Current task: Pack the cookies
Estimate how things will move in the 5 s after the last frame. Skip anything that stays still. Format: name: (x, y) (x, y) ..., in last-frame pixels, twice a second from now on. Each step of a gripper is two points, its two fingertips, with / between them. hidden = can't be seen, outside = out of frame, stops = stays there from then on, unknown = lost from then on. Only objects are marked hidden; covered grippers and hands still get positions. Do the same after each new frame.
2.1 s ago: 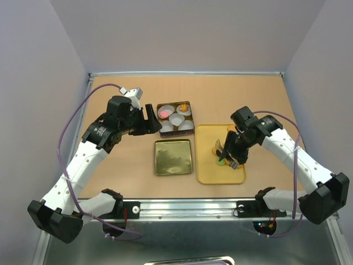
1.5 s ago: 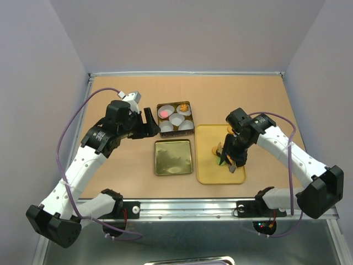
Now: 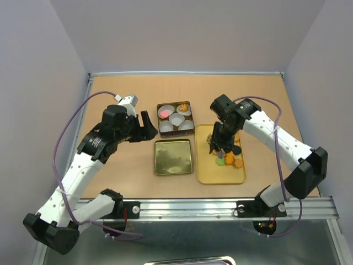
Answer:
metal tongs: (216, 146) (206, 128) (201, 123) (197, 125) (187, 122) (186, 122) (185, 122) (185, 121) (190, 122) (209, 136) (220, 152)
black sandwich cookie: (211, 139) (199, 119) (191, 115) (187, 117) (178, 116) stops
robot's left gripper: (142, 133)/(157, 132) (139, 132)/(155, 130) (138, 93)/(158, 86) (104, 80)/(123, 72) (109, 98)/(129, 89) (116, 98)/(135, 91) (119, 98)/(138, 93) (120, 99)/(139, 93) (121, 99)/(140, 93) (126, 99)/(144, 94) (133, 101)/(150, 97)
robot's right gripper: (211, 153)/(218, 156) (200, 133)/(207, 135) (197, 131)/(204, 132) (194, 133)/(201, 134) (183, 129)/(190, 129) (183, 129)/(190, 130) (182, 129)/(189, 130) (181, 128)/(190, 129) (184, 126)/(192, 127) (206, 144)/(216, 145) (217, 160)/(227, 162)

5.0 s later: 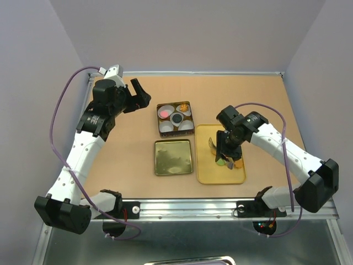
metal tongs: (221, 153) (220, 155) (221, 157) (221, 159) (212, 144) (198, 129) (182, 134) (178, 134) (177, 133) (176, 131) (175, 128)
round golden cookie: (217, 150) (217, 150) (216, 150) (216, 150) (203, 134) (186, 121) (167, 128) (165, 127) (167, 126) (165, 124) (163, 121)
robot's left gripper: (133, 101)/(150, 97) (134, 102)/(152, 98) (134, 103)/(152, 99) (134, 103)/(151, 99) (135, 80)/(152, 74) (138, 20)/(143, 10) (137, 10)/outside (125, 9)/outside (124, 10)/outside (124, 6)/outside (130, 10)/outside
robot's right gripper: (217, 160)/(227, 162) (217, 162)/(227, 164) (218, 166)/(228, 167) (218, 167)/(226, 167) (211, 155)/(219, 156) (195, 135)/(203, 136) (178, 143)/(185, 143) (176, 142)/(182, 142) (175, 140)/(181, 141) (173, 139)/(180, 139) (170, 133)/(178, 134)

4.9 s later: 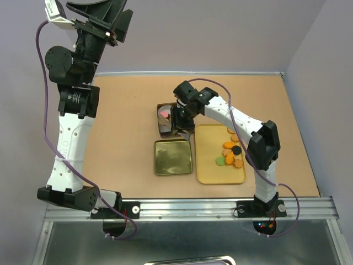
metal tongs: (175, 129) (175, 128) (176, 127) (188, 126) (225, 130) (232, 132) (234, 135) (235, 137) (234, 137) (234, 138) (232, 126)
round golden cookie: (163, 121) (163, 120) (167, 129) stops
round golden cookie: (232, 129) (232, 129) (232, 129) (232, 129) hidden hidden hidden hidden hidden hidden (227, 117)
robot's left gripper: (129, 9)/outside (131, 12)/outside (134, 18)/(131, 3) (136, 32)/(138, 19) (148, 63)/(153, 52) (151, 68)/(157, 57) (152, 72)/(158, 61) (153, 74)/(159, 63) stops
robot's right gripper: (172, 135)/(179, 136) (172, 135)/(180, 135) (172, 136)/(181, 136) (183, 130)/(192, 130) (225, 137)/(235, 140) (229, 138)/(238, 141) (230, 144)/(240, 147) (231, 144)/(241, 147) (230, 144)/(240, 146) (231, 145)/(239, 147) (229, 134)/(237, 136)

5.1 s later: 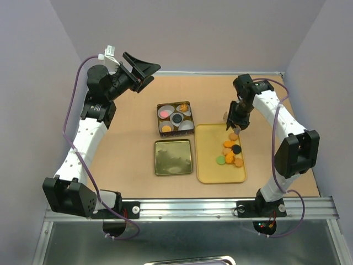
metal tongs: (232, 123) (226, 114) (208, 114) (200, 123) (200, 131) (199, 129) (201, 126) (214, 116) (240, 98) (237, 99) (233, 101)
round golden cookie: (227, 117) (218, 108) (196, 105) (186, 115) (187, 123) (187, 124) (186, 128) stops
robot's right gripper: (228, 130)/(236, 132) (222, 121)/(228, 124) (199, 123)/(206, 124) (195, 131)/(201, 132) (197, 138)/(203, 139) (195, 137)/(204, 138) (196, 135)/(205, 136) (213, 121)/(222, 123) (234, 105)/(242, 109) (233, 111)/(240, 115) (227, 112)/(235, 117)

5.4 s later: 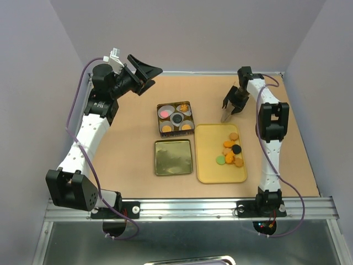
robot's left gripper: (154, 81)/(161, 70) (154, 81)/(161, 70) (153, 81)/(160, 70) (132, 92)/(142, 81) (129, 129)/(141, 119) (142, 148)/(154, 142) (145, 152)/(154, 149) (147, 150)/(154, 148) (150, 149)/(157, 148) (153, 153)/(157, 153) (154, 151)/(154, 151)
robot's right gripper: (223, 108)/(231, 114) (221, 106)/(231, 113) (220, 105)/(232, 113) (221, 97)/(236, 104) (223, 110)/(239, 117) (223, 119)/(238, 126) (223, 119)/(239, 126) (223, 120)/(239, 127) (223, 121)/(239, 127) (224, 124)/(240, 130) (222, 123)/(238, 130)

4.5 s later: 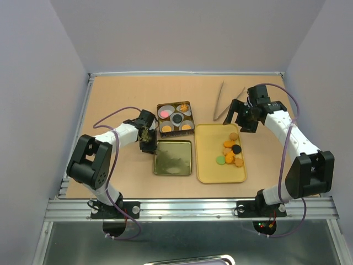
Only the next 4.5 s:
gold tin lid: (173, 158) (171, 157) (170, 119) (157, 94) (154, 84) (155, 85) (152, 85) (151, 83) (153, 83) (154, 82)
robot's left gripper: (153, 153)/(157, 153) (154, 151)/(154, 151) (149, 113)/(149, 113) (129, 86)/(129, 86) (129, 80)/(129, 80) (132, 80)/(132, 80) (128, 78)/(128, 78) (126, 75)/(126, 75) (127, 75)/(127, 75) (129, 76)/(129, 76)
robot's right gripper: (224, 124)/(240, 130) (222, 123)/(238, 130) (210, 98)/(219, 110) (205, 82)/(208, 103) (188, 79)/(191, 101) (177, 74)/(180, 95) (174, 73)/(176, 90) (169, 78)/(172, 96) (169, 82)/(171, 96) (169, 83)/(170, 92)

